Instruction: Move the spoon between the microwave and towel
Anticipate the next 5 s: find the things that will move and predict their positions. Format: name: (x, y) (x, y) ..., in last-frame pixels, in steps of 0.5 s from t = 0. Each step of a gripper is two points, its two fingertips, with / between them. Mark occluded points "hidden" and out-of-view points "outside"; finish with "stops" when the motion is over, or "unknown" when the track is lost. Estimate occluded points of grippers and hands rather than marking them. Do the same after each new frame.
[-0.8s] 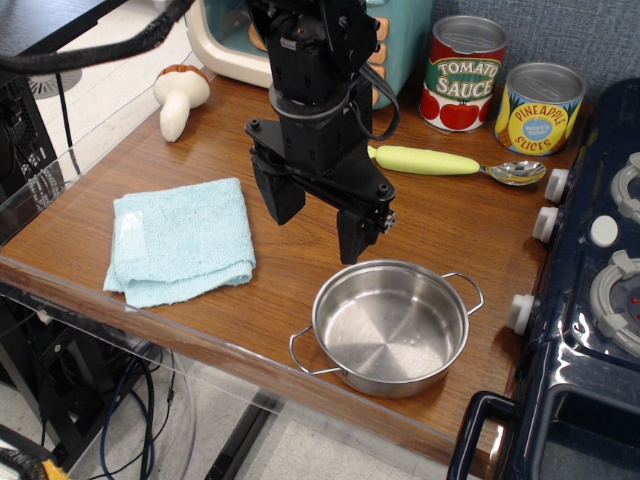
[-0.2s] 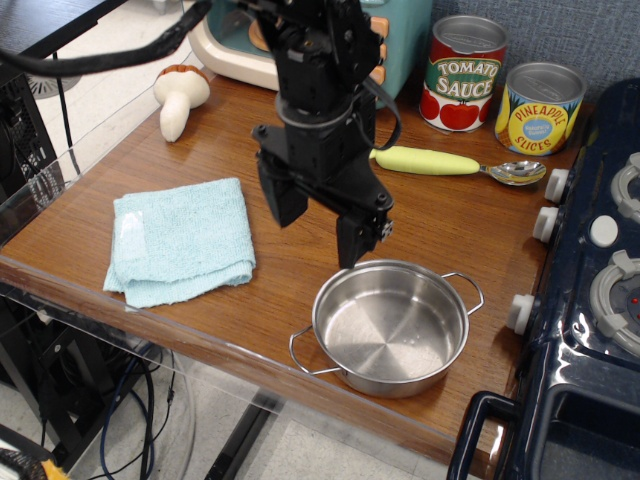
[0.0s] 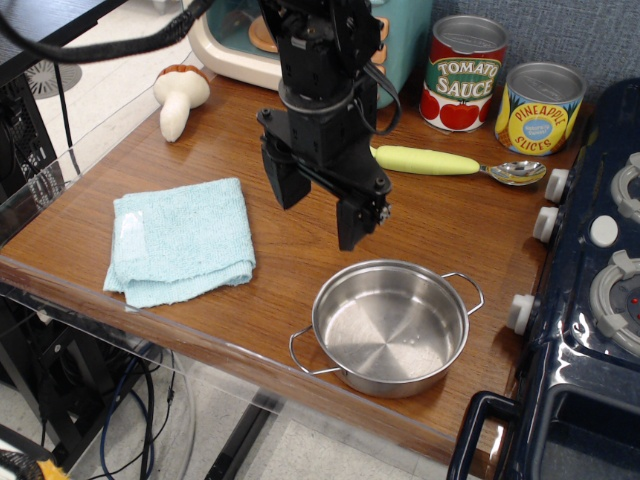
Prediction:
green-handled spoon: (453, 165) (453, 165) (453, 165) (453, 165) (453, 165) (440, 163) (381, 150) (321, 138) (239, 126) (191, 144) (179, 166)
black robot gripper: (289, 205)/(347, 248) (337, 154)/(368, 203) (380, 123)/(391, 174) (411, 126)/(412, 172) (419, 146)/(419, 181) (407, 160)/(407, 181) (346, 150)/(347, 171) (284, 140)/(287, 162) (206, 130)/(210, 151) (162, 149)/(168, 169) (148, 163)/(158, 186)

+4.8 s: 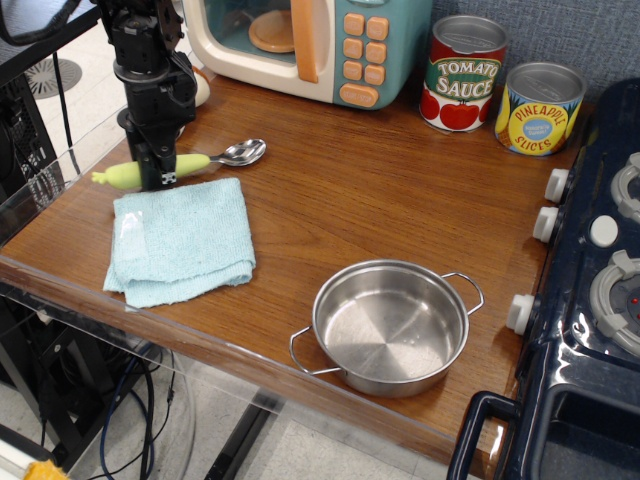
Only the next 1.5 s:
black robot gripper: (151, 171)/(158, 191) (143, 150)/(158, 178) (135, 129)/(158, 166) (128, 109)/(156, 153)

